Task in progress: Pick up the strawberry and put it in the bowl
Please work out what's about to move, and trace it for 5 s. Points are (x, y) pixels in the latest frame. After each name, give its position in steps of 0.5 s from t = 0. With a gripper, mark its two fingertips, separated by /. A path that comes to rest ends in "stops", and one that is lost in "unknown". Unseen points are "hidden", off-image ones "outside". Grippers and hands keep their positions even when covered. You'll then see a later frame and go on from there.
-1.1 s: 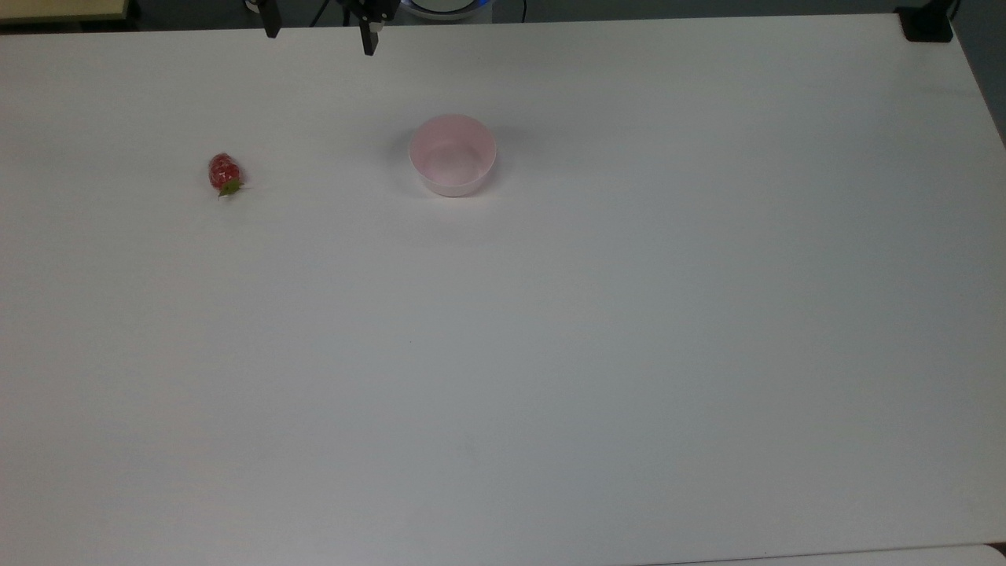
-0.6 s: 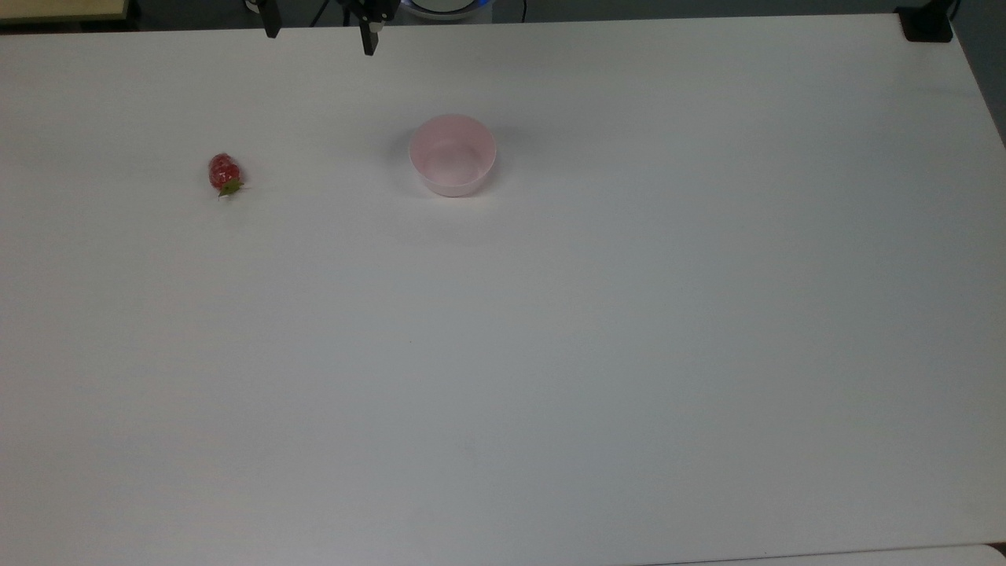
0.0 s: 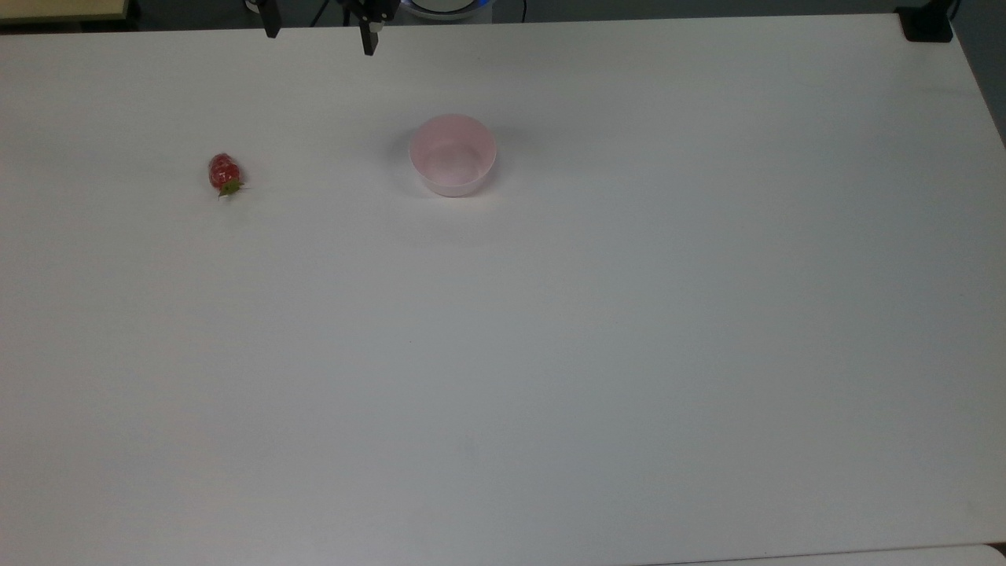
red strawberry: (225, 174) (225, 174) (225, 174) (225, 174) (225, 174) (225, 174) (226, 175) (235, 171) (308, 152) (421, 151) (451, 148)
black two-finger gripper: (272, 36)/(369, 55) (253, 45)/(353, 50) (188, 79)/(275, 72) (181, 133)/(255, 124) (194, 164)/(257, 155) (201, 171)/(253, 163) (209, 178)/(246, 173) (216, 173)/(252, 169) (290, 155)/(325, 147) (403, 153)/(436, 142) (434, 148)/(468, 138)

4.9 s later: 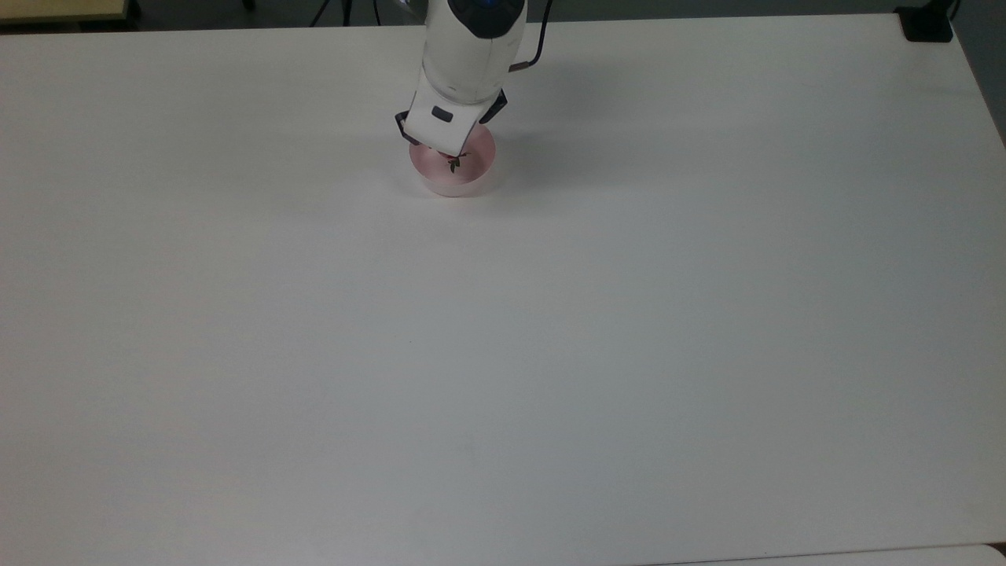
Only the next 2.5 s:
red strawberry: (450, 146) (458, 153) (467, 158) stops
black two-finger gripper: (432, 146)/(467, 137) (424, 147)/(474, 137) (379, 114)/(459, 109) (317, 49)/(412, 57) outside outside

